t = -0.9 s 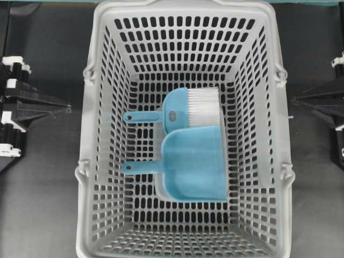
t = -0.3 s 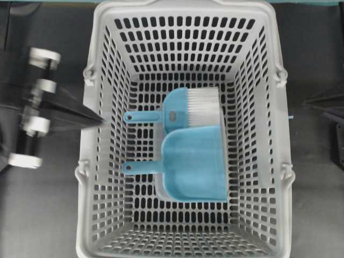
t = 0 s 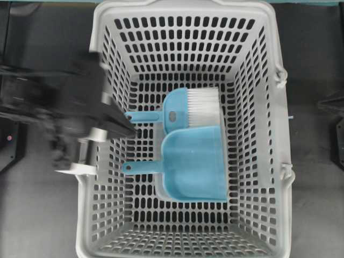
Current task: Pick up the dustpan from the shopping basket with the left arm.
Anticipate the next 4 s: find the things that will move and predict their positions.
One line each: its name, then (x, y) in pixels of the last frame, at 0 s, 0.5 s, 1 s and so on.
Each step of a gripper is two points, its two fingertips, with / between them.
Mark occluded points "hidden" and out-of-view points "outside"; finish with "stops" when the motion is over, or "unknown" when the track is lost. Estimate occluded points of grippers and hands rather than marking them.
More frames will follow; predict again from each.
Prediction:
blue dustpan: (186, 164) (186, 164) (186, 164) (186, 164) (183, 167) (195, 146) (194, 142) (192, 139) (191, 135)
robot's left gripper: (134, 131)/(133, 136) (146, 140)/(146, 144) (154, 135)/(152, 175) (153, 146)/(150, 185) (148, 158)/(147, 172) (156, 140)/(155, 156) (146, 127)/(145, 144) (146, 127)/(145, 144) (150, 127)/(149, 145)
robot's right gripper: (332, 108)/(331, 99) (341, 107)/(341, 98) (343, 129)/(338, 79) (341, 130)/(336, 81) (339, 131)/(335, 83) (336, 133)/(331, 86) (342, 131)/(336, 84) stops

